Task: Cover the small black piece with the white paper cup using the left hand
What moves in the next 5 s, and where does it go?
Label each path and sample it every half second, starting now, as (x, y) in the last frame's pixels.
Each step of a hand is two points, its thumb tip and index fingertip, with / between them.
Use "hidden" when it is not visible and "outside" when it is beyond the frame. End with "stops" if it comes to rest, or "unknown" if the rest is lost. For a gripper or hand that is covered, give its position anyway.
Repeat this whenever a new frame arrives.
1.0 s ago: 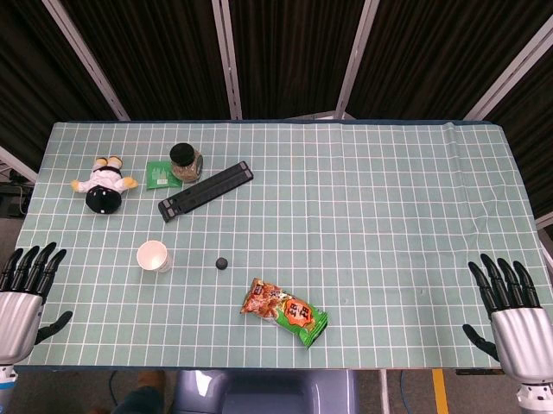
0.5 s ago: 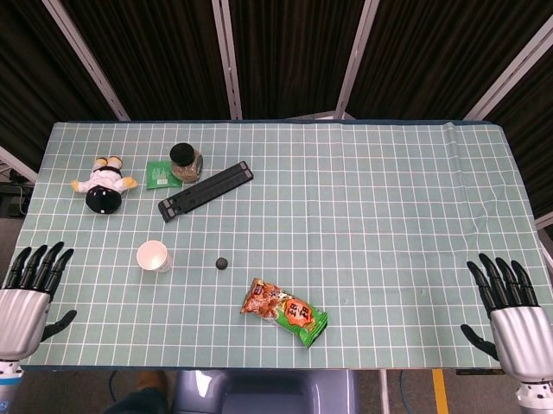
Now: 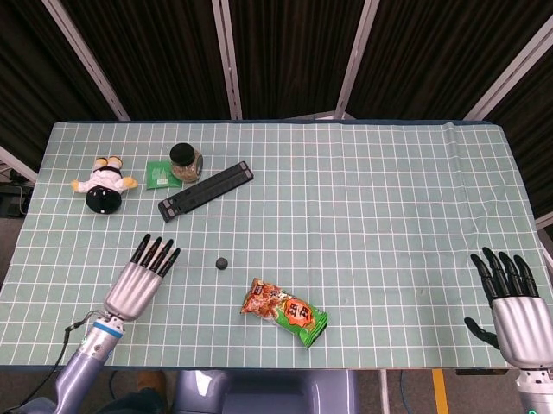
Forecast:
white paper cup: hidden (155, 257) (148, 251) (152, 250) (149, 249) (159, 237) (162, 234) (162, 234) (160, 235) (161, 238) (178, 236)
left robot hand: (162, 275)/(179, 249) (166, 269)/(186, 245) (158, 264)/(169, 247) (154, 261)/(146, 241) (149, 262)/(142, 242) (151, 270)/(149, 220) (167, 255)/(180, 215) (173, 246)/(190, 218) (169, 247)/(184, 225) (173, 248)/(184, 227) (185, 245)/(182, 221)

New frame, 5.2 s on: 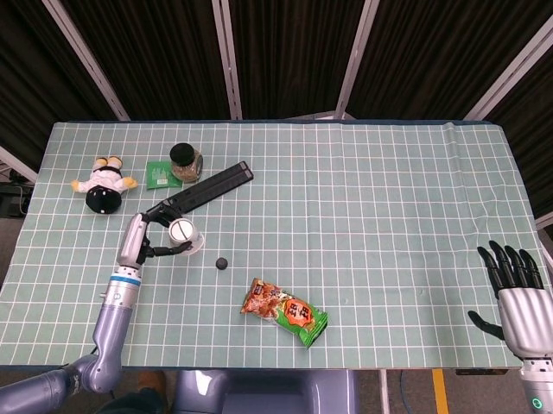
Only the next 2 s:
white paper cup: (186, 235) (216, 249) (218, 254) (219, 261) (219, 261)
left robot hand: (190, 244)/(181, 218) (219, 254)/(212, 230) (221, 257)/(214, 234) (218, 264)/(201, 209) (163, 266)/(149, 202)

